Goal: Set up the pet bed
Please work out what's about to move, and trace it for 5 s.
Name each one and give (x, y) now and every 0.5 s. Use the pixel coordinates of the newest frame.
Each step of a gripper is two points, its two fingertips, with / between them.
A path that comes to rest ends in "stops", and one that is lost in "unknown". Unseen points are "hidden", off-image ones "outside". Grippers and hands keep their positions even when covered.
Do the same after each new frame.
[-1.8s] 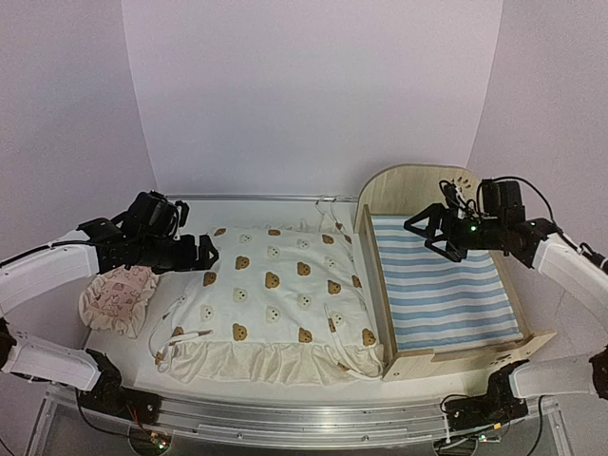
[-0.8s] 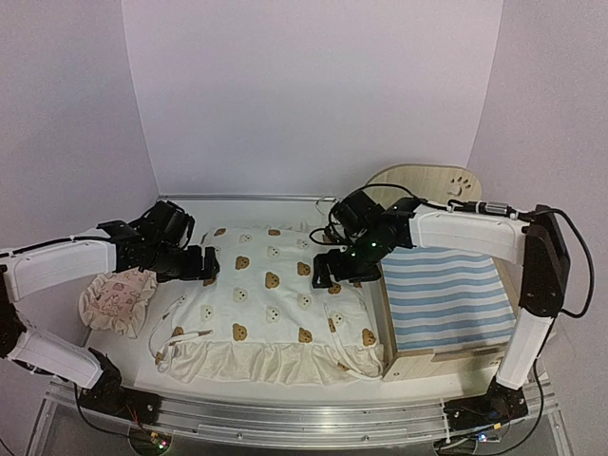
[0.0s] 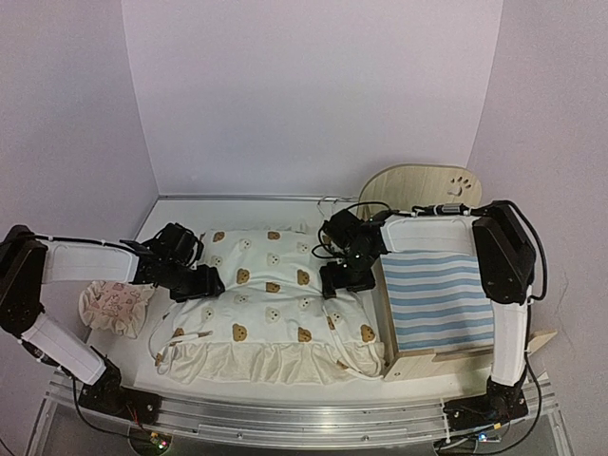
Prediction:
white bear-print ruffled cushion: (273, 304) (255, 300) (255, 301) (256, 301) (268, 278) (374, 228) (425, 251) (450, 271) (444, 277) stops
robot's left gripper: (201, 294)/(223, 289) (179, 269)/(206, 265) (164, 276)/(198, 268) (195, 285)/(210, 281) (225, 242)/(225, 242) (312, 209)/(312, 209) (389, 257)/(389, 257) (406, 264)/(406, 264) (366, 277)/(401, 284) (355, 266)/(385, 268) (378, 283)/(402, 284)
robot's right gripper: (326, 294)/(352, 290) (305, 286)/(332, 285) (312, 283)/(345, 285) (316, 291)/(318, 291) (319, 245)/(319, 245) (427, 167)/(427, 167) (497, 209)/(497, 209) (503, 226)/(503, 226) (495, 224)/(529, 225) (482, 223)/(517, 230) (475, 237)/(509, 245)

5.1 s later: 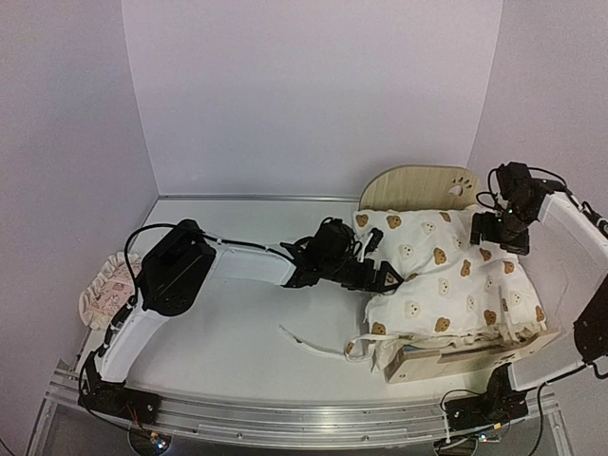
white bear-print ruffled cushion: (447, 278) (447, 280) (447, 282) (422, 286) (376, 285) (372, 283) (369, 282) (369, 282) (370, 281) (353, 278) (342, 261)
wooden pet bed with blue striped base: (445, 277) (447, 278) (449, 278) (423, 284) (376, 281) (371, 281) (367, 280) (367, 280) (368, 279) (349, 274) (342, 261)
robot's left gripper: (379, 285)/(403, 285) (390, 294)/(408, 290) (394, 299)/(402, 292) (363, 306)/(373, 299) (316, 315)/(331, 307) (256, 291)/(293, 294) (246, 200)/(284, 216) (270, 183)/(294, 203) (284, 191)/(292, 199) (263, 202)/(268, 206) (240, 226)/(244, 228)
robot's right gripper: (474, 241)/(508, 249) (467, 260)/(500, 269) (463, 266)/(495, 275) (444, 274)/(474, 282) (412, 262)/(445, 267) (441, 246)/(476, 256) (458, 280)/(490, 298) (453, 316)/(485, 336) (460, 321)/(487, 332) (460, 294)/(481, 297) (402, 245)/(427, 251)

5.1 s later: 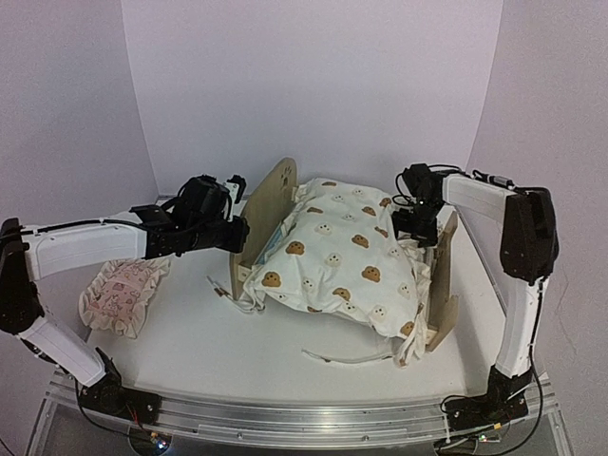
white bear-print ruffled cushion: (340, 257) (345, 250) (345, 250) (345, 250) (346, 251) (345, 252) (344, 252) (351, 245) (359, 238) (362, 236) (363, 236)
robot's left gripper: (243, 232)/(248, 234) (231, 277)/(260, 281) (228, 265)/(261, 271) (230, 263)/(252, 267) (235, 262)/(244, 264) (232, 266)/(242, 268) (230, 265)/(245, 268) (224, 252)/(241, 258) (251, 272)/(264, 279) (285, 269)/(298, 276) (296, 262)/(306, 267)
robot's right gripper: (392, 239)/(418, 245) (380, 218)/(410, 225) (407, 192)/(439, 201) (333, 250)/(359, 239) (269, 282)/(297, 266) (270, 289)/(292, 279) (284, 275)/(284, 275) (294, 219)/(294, 219) (320, 195)/(320, 195) (328, 201)/(328, 201) (332, 202)/(332, 202)

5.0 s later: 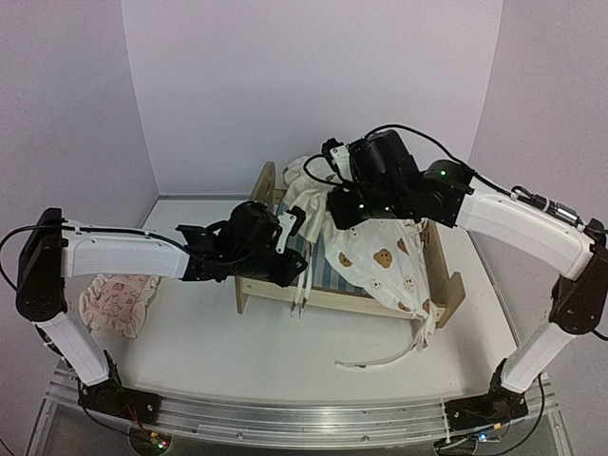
white bear-print ruffled cushion: (363, 236) (363, 238) (361, 239) (359, 240) (357, 242) (354, 245) (351, 246) (348, 248) (345, 249) stops
robot's left gripper: (296, 262)/(306, 267) (303, 258)/(303, 258) (284, 226)/(284, 226) (272, 211)/(272, 211) (265, 202)/(265, 202) (257, 227)/(257, 227) (253, 242)/(257, 244) (239, 263)/(257, 271) (218, 255)/(246, 264) (216, 267)/(242, 274) (209, 316)/(230, 322)
robot's right gripper: (332, 202)/(332, 202) (336, 211)/(337, 210) (327, 220)/(327, 220) (322, 225)/(322, 225) (317, 231)/(317, 231) (312, 240)/(312, 240) (306, 246)/(306, 246) (299, 244)/(300, 244) (296, 241)/(296, 241) (287, 252)/(287, 252) (276, 254)/(280, 253)

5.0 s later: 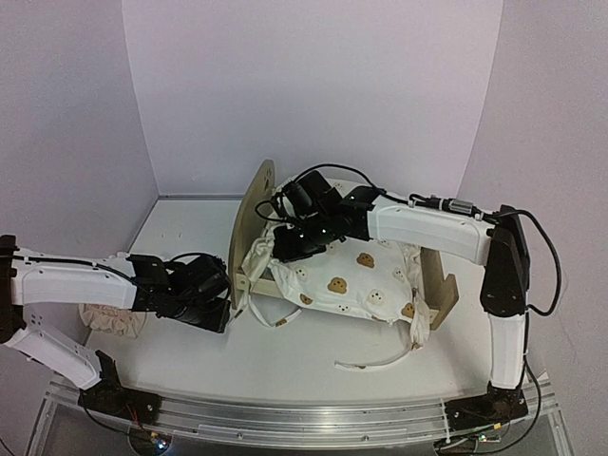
robot's left gripper: (206, 313)/(228, 319) (223, 324)/(239, 329) (235, 320)/(240, 322) (228, 327)/(228, 327) (213, 338)/(213, 338) (202, 338)/(202, 338) (199, 343)/(199, 343) (207, 349)/(207, 349) (207, 346)/(207, 346) (208, 334)/(208, 334) (201, 315)/(201, 315)
robot's right gripper: (276, 253)/(280, 253) (275, 255)/(281, 254) (277, 259)/(282, 258) (270, 259)/(289, 255) (259, 251)/(284, 247) (245, 305)/(263, 298) (257, 321)/(275, 312) (269, 336)/(284, 324) (265, 329)/(265, 329) (214, 336)/(214, 336) (190, 305)/(190, 305)

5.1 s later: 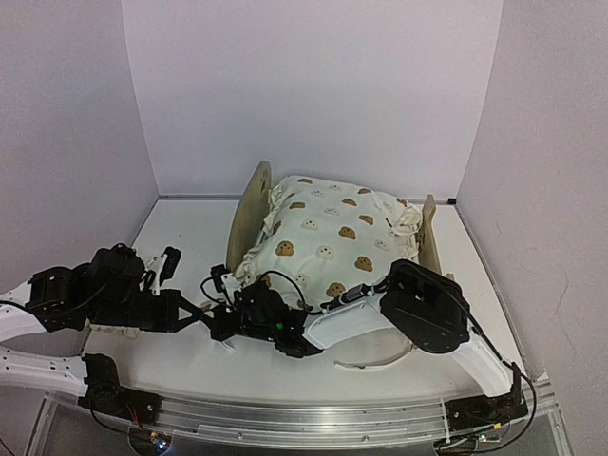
robot's left gripper: (200, 315)/(200, 315) (201, 321)/(201, 321) (199, 333)/(199, 333) (202, 339)/(202, 339) (200, 335)/(200, 335) (199, 332)/(199, 332) (189, 326)/(189, 326) (204, 330)/(204, 330) (210, 331)/(210, 331) (208, 336)/(208, 336) (206, 341)/(206, 341)
robot's right gripper: (200, 312)/(200, 312) (228, 333)/(241, 329) (241, 311)/(257, 305) (238, 305)/(254, 300) (257, 345)/(266, 339) (226, 365)/(226, 365) (192, 360)/(192, 360) (235, 361)/(247, 349) (248, 313)/(264, 307) (240, 303)/(252, 300) (245, 297)/(245, 297)

